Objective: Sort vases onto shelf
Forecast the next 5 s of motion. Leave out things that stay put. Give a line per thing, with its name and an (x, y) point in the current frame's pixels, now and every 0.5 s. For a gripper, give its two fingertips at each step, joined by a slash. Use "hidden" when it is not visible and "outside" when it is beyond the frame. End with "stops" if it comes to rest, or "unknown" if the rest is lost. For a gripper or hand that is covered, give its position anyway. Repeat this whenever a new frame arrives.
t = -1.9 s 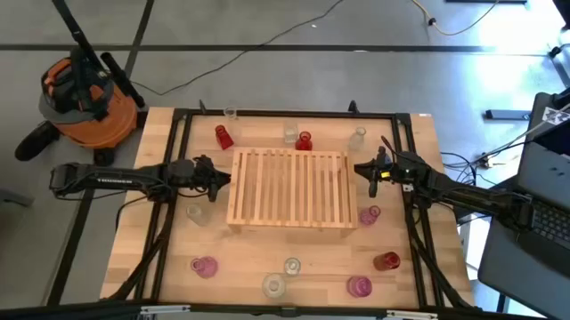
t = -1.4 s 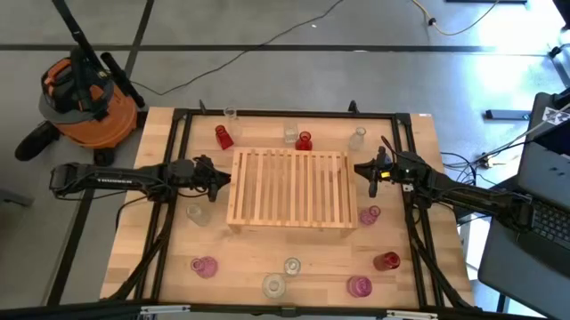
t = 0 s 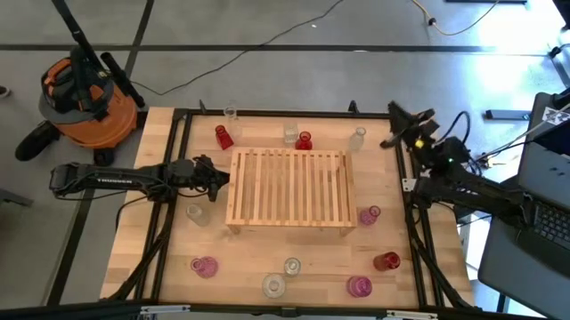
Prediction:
robot's left gripper: (232, 176)/(233, 179) (223, 146)/(225, 146) (184, 108)/(183, 107) (207, 81)/(209, 84) (221, 73)/(223, 75) stops
robot's right gripper: (391, 101)/(391, 101) (397, 70)/(397, 70) (385, 54)/(386, 54) (364, 48)/(364, 48) (373, 93)/(379, 85) (361, 115)/(367, 108) (363, 121)/(367, 116) (363, 134)/(367, 130) (358, 132)/(362, 127) stops

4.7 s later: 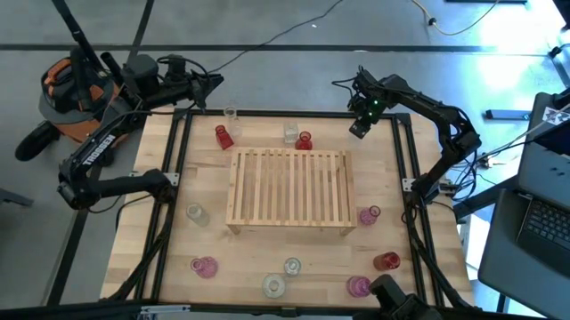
clear ribbed glass vase: (355, 139) (357, 134) (358, 128) (358, 129) (356, 132) (345, 122) (333, 123) (325, 145) (345, 159) stops
robot's right gripper: (358, 132)/(362, 127) (354, 117)/(359, 112) (368, 112)/(373, 108) (363, 118)/(367, 115) (360, 123)/(362, 121) (360, 118)/(360, 118) (340, 110)/(340, 110) (333, 137)/(333, 137) (352, 152)/(352, 152) (352, 154)/(352, 154) (348, 152)/(348, 150)

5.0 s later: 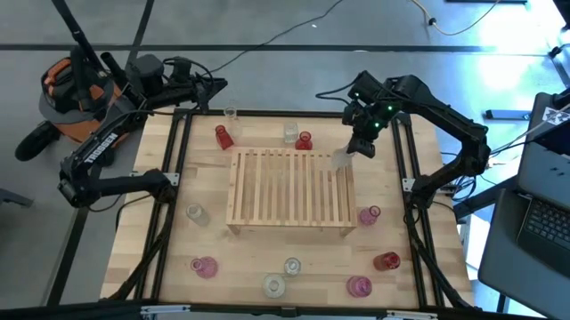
robot's right gripper: (348, 152)/(348, 150) (345, 152)/(345, 149) (337, 154)/(337, 151) (338, 153)/(338, 152) (336, 155)/(336, 155) (335, 154)/(335, 153) (334, 156)/(334, 153) (340, 140)/(340, 136) (382, 155)/(384, 151) (378, 201)/(382, 195) (375, 208)/(378, 202)

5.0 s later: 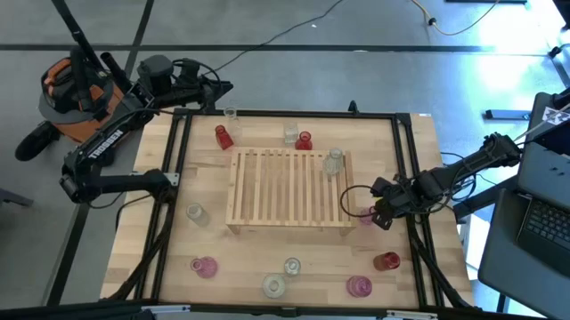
pink ribbed glass vase: (370, 215) (370, 215) (371, 213) (361, 157) (340, 119) (303, 109) (294, 107) (291, 105) stops
robot's left gripper: (231, 83)/(233, 85) (231, 83)/(233, 85) (230, 82)/(232, 84) (235, 83)/(237, 85) (243, 85)/(244, 87) (267, 87)/(268, 95) (294, 93)/(295, 114) (298, 97)/(298, 115) (298, 97)/(299, 104) (297, 97)/(298, 105) (292, 100)/(293, 107)
robot's right gripper: (375, 208)/(378, 202) (372, 214)/(375, 209) (378, 213)/(379, 213) (385, 166)/(385, 166) (342, 114)/(342, 114) (311, 104)/(311, 104) (309, 101)/(309, 101) (302, 103)/(302, 103) stops

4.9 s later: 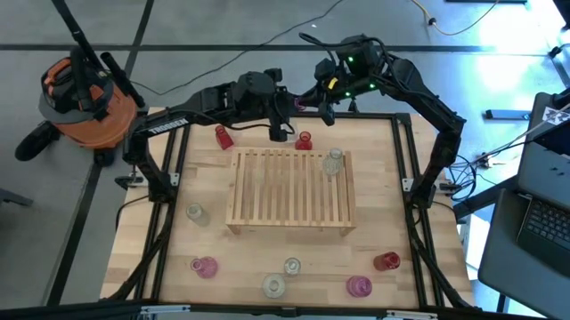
pink ribbed glass vase: (288, 105) (290, 114) (295, 131) (301, 146) (305, 152) stops
robot's left gripper: (297, 98)/(297, 105) (299, 109)/(301, 115) (304, 121)/(304, 127) (307, 137)/(306, 142) (313, 144)/(311, 149) (316, 147)/(315, 153) (315, 151)/(314, 157) (315, 150)/(313, 160) (316, 145)/(314, 159) (307, 122)/(306, 139) (234, 105)/(244, 112)
robot's right gripper: (300, 103)/(300, 101) (314, 101)/(315, 91) (348, 92)/(351, 82) (352, 88)/(356, 79) (352, 91)/(356, 82) (352, 93)/(355, 83) (352, 93)/(355, 84) (350, 94)/(353, 85) (344, 98)/(346, 89) (344, 98)/(346, 89) (341, 94)/(343, 84)

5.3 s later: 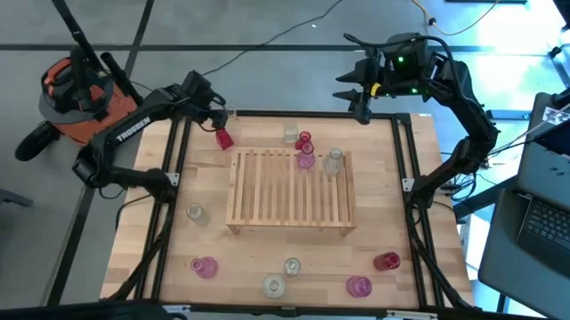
red square glass vase: (224, 138) (224, 139) (224, 140) (234, 138) (249, 135) (267, 145) (273, 156) stops
robot's left gripper: (210, 116)/(222, 121) (208, 126)/(220, 130) (216, 135)/(224, 139) (210, 137)/(211, 137) (225, 117)/(225, 117) (260, 141)/(260, 141) (266, 149)/(267, 150) (268, 148)/(269, 149) (268, 144)/(272, 149) (271, 131)/(275, 135) (237, 102)/(243, 106)

